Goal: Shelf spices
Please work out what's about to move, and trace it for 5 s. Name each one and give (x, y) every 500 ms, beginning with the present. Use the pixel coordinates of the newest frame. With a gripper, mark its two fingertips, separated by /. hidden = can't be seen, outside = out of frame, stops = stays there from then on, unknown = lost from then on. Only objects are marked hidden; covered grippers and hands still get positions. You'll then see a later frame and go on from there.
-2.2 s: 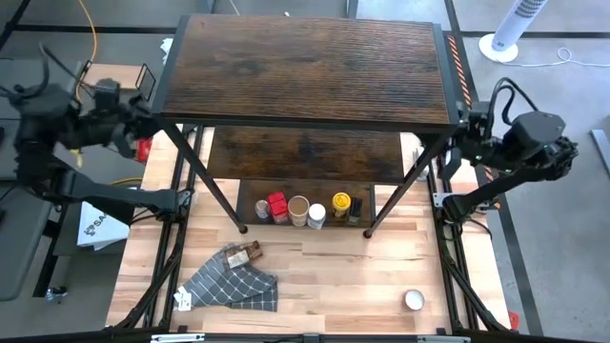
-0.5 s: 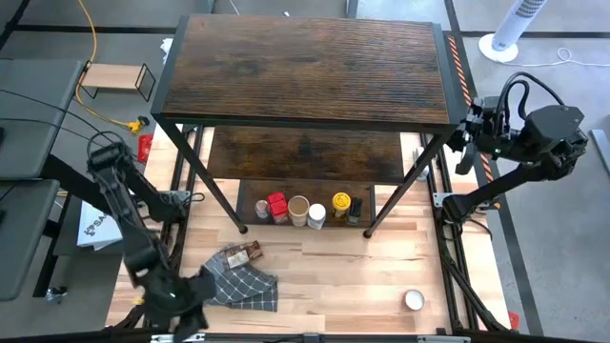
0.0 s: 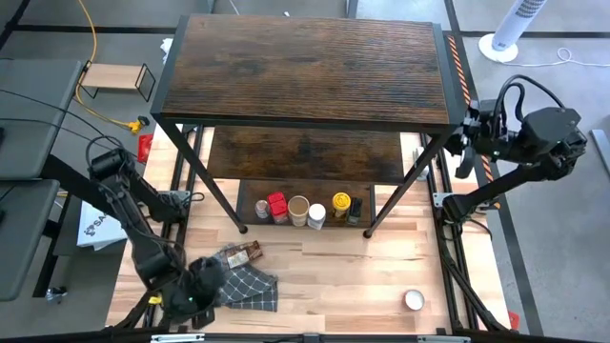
brown spice packet: (243, 254) (243, 254) (243, 254) (241, 254) (239, 253) (239, 253) (239, 253) (239, 253) (238, 250) (232, 247) (225, 252)
robot's left gripper: (220, 299)/(221, 307) (231, 257)/(235, 276) (235, 256)/(241, 273) (230, 258)/(234, 268) (225, 260)/(225, 260) (222, 264)/(222, 268) (235, 254)/(238, 272) (229, 253)/(233, 270) (225, 249)/(228, 263) (221, 246)/(221, 246) (221, 261)/(221, 261)
robot's right gripper: (421, 128)/(421, 128) (419, 134)/(419, 134) (419, 135)/(419, 135) (419, 135)/(419, 135) (418, 140)/(418, 140) (414, 150)/(414, 150) (410, 161)/(410, 161) (410, 164)/(410, 164) (410, 164)/(410, 164) (410, 163)/(410, 163) (406, 187)/(406, 187)

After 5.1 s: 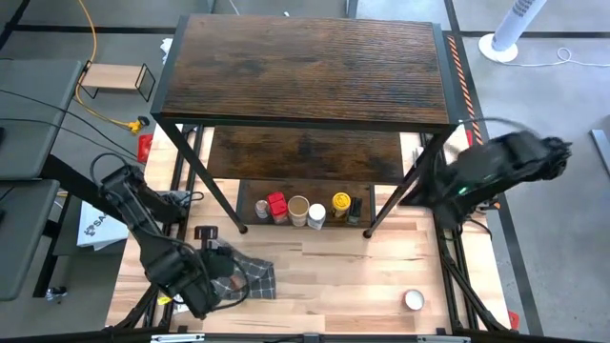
brown spice packet: (224, 253) (240, 272) (256, 294) (262, 304) (265, 298) (268, 290) (269, 283) (277, 286) (282, 284) (275, 284) (273, 284)
dark wooden shelf unit: (305, 120) (279, 124) (279, 124) (279, 124) (278, 121) (276, 113) stops
small gray-lidded shaker: (262, 209) (249, 208) stops
red-lidded spice container: (277, 207) (264, 207) (264, 207) (264, 207) (263, 206) stops
tan-lidded canister: (298, 211) (284, 212) (284, 212) (284, 212) (280, 201) (278, 192) stops
white-lidded spice jar: (316, 215) (302, 219) (302, 219) (302, 219) (302, 218) (302, 210) stops
yellow-lidded spice jar: (340, 205) (326, 211) (326, 211) (326, 211) (326, 208) (325, 199) stops
black spice tin: (355, 211) (339, 218) (339, 218) (339, 218) (339, 216) (339, 205) stops
robot's left gripper: (221, 261)/(221, 261) (237, 272)/(237, 272) (252, 289)/(252, 289) (260, 296)/(260, 296) (263, 290)/(263, 290) (265, 285)/(265, 285) (266, 279)/(266, 279) (283, 292)/(283, 292) (283, 287)/(283, 287) (269, 281)/(269, 281) (266, 284)/(266, 284)
robot's right gripper: (397, 205)/(397, 205) (368, 283)/(368, 283) (346, 329)/(346, 329) (311, 277)/(311, 277) (303, 244)/(303, 244) (303, 233)/(303, 233) (307, 280)/(307, 280) (318, 305)/(318, 305) (301, 298)/(303, 286) (293, 291)/(293, 278) (289, 277)/(287, 264)

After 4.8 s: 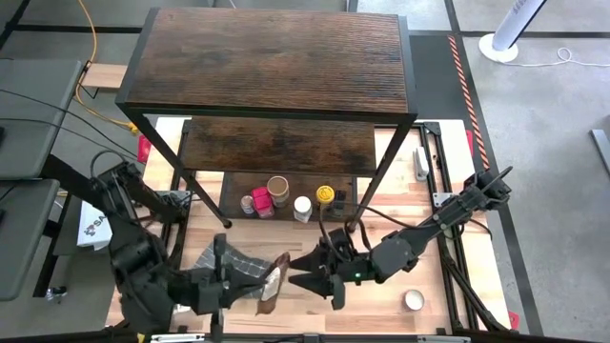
brown spice packet: (273, 283) (274, 285) (286, 286) (298, 287) (310, 287) (315, 286) (313, 281) (312, 274) (311, 270) (298, 261) (258, 252)
robot's left gripper: (267, 283)/(267, 283) (267, 276)/(267, 276) (282, 264)/(282, 264) (280, 273)/(280, 273) (272, 270)/(273, 287) (284, 271)/(286, 286) (304, 261)/(302, 273) (304, 272)/(303, 284) (310, 263)/(310, 274) (303, 258)/(303, 259) (260, 249)/(260, 249)
robot's right gripper: (290, 280)/(289, 267) (295, 278)/(289, 264) (297, 285)/(290, 271) (301, 292)/(301, 291) (314, 298)/(314, 298) (318, 292)/(318, 291) (315, 287)/(315, 287) (316, 277)/(316, 277) (313, 272)/(312, 272) (313, 271)/(312, 267) (321, 266)/(321, 249)

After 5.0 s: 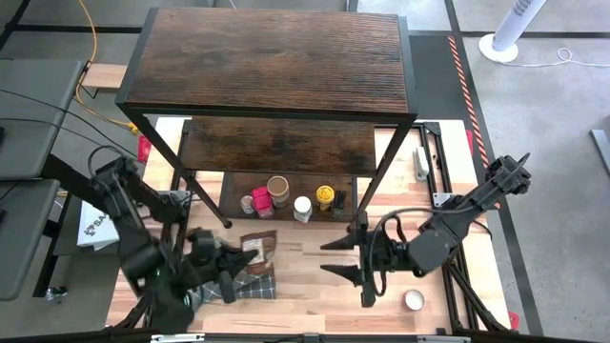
brown spice packet: (258, 252) (248, 256) (257, 237) (254, 221) (251, 221) (254, 234) (259, 231) (265, 214) (265, 193) (259, 175) (247, 159)
dark wooden shelf unit: (275, 111) (275, 111) (275, 111) (275, 111) (275, 111) (283, 103) (293, 95) (298, 92) (301, 89) (301, 85) (300, 81)
small gray-lidded shaker: (248, 204) (248, 204) (248, 204) (248, 204) (248, 204) (254, 202) (263, 200) (268, 198) (271, 196) (270, 190) (265, 181)
red-lidded spice container: (262, 202) (262, 202) (262, 202) (262, 202) (262, 202) (269, 197) (278, 193) (283, 192) (285, 189) (284, 185) (280, 177)
tan-lidded canister: (278, 191) (278, 191) (278, 191) (278, 191) (278, 191) (283, 185) (291, 179) (296, 176) (298, 173) (297, 170) (294, 164)
white-lidded spice jar: (302, 209) (302, 209) (302, 209) (302, 209) (302, 209) (309, 200) (318, 191) (324, 187) (326, 185) (324, 182) (320, 179)
yellow-lidded spice jar: (325, 197) (325, 197) (325, 197) (325, 197) (325, 197) (330, 187) (337, 177) (341, 172) (343, 170) stops
black spice tin: (339, 203) (339, 203) (339, 203) (339, 203) (339, 203) (344, 192) (351, 180) (356, 174) stops
robot's left gripper: (260, 249)/(260, 249) (247, 253)/(247, 253) (260, 233)/(260, 233) (255, 213)/(255, 213) (250, 218)/(250, 218) (253, 233)/(253, 233) (261, 228)/(261, 228) (263, 216)/(263, 216) (266, 191)/(266, 191) (260, 170)/(260, 170) (251, 149)/(251, 149)
robot's right gripper: (321, 266)/(321, 249) (329, 274)/(329, 258) (330, 248)/(334, 235) (344, 208)/(344, 208) (342, 196)/(342, 196) (355, 177)/(355, 177) (375, 161)/(375, 161) (391, 150)/(391, 150) (393, 155)/(393, 155) (394, 155)/(394, 155) (401, 150)/(401, 150)

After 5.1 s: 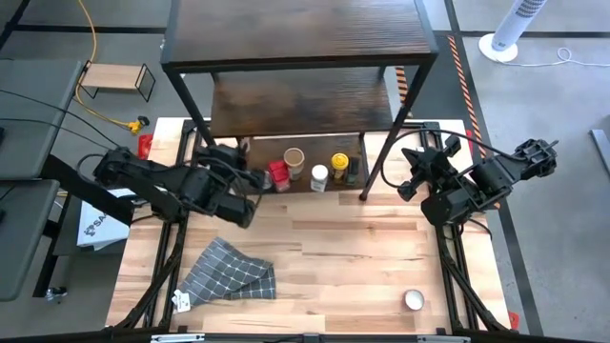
brown spice packet: (244, 155) (238, 152) (238, 157) (238, 161) hidden hidden hidden (252, 231) stops
dark wooden shelf unit: (299, 80) (289, 78) (289, 78) (289, 78) (289, 78) (289, 78) (289, 78) (284, 77) stops
small gray-lidded shaker: (264, 179) (257, 174) (257, 174) (257, 174) (257, 174) (257, 174) (257, 174) (254, 171) stops
red-lidded spice container: (279, 175) (273, 171) (273, 171) (273, 171) (273, 171) (273, 171) (273, 171) (269, 168) stops
white-lidded spice jar: (319, 178) (311, 176) (311, 176) (311, 176) (311, 176) (311, 176) (311, 176) (307, 175) stops
yellow-lidded spice jar: (339, 166) (332, 166) stops
black spice tin: (353, 171) (344, 172) stops
robot's left gripper: (246, 143)/(246, 143) (240, 147)/(240, 147) (244, 166)/(244, 167) (238, 160)/(238, 160) (239, 164)/(241, 164) (239, 164)/(245, 165) (237, 161)/(248, 162) (230, 151)/(245, 152) (239, 180)/(253, 185) (242, 222)/(251, 233) (230, 246)/(239, 254)
robot's right gripper: (402, 150)/(402, 150) (401, 152)/(401, 152) (399, 154)/(399, 154) (399, 154)/(399, 154) (399, 154)/(399, 154) (399, 154)/(399, 154) (399, 154)/(399, 154) (399, 154)/(399, 154) (398, 157)/(398, 157) (389, 181)/(389, 181) (375, 220)/(375, 220)

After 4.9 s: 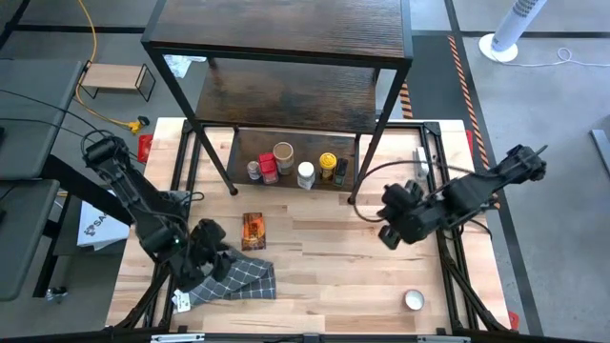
brown spice packet: (253, 232) (253, 232) (253, 232) (253, 232) (264, 222) (276, 212) (285, 205) (285, 205) (285, 205) (287, 205) (289, 213)
robot's left gripper: (230, 248)/(238, 259) (233, 238)/(242, 241) (239, 227)/(239, 227) (242, 234)/(242, 234) (301, 246)/(301, 246) (279, 211)/(279, 211) (283, 206)/(283, 206) (290, 233)/(290, 233) (278, 208)/(278, 208) (278, 210)/(278, 210) (292, 241)/(292, 241)
robot's right gripper: (377, 213)/(377, 213) (336, 238)/(336, 238) (338, 226)/(338, 226) (343, 232)/(343, 232) (341, 239)/(341, 239) (341, 235)/(341, 235) stops

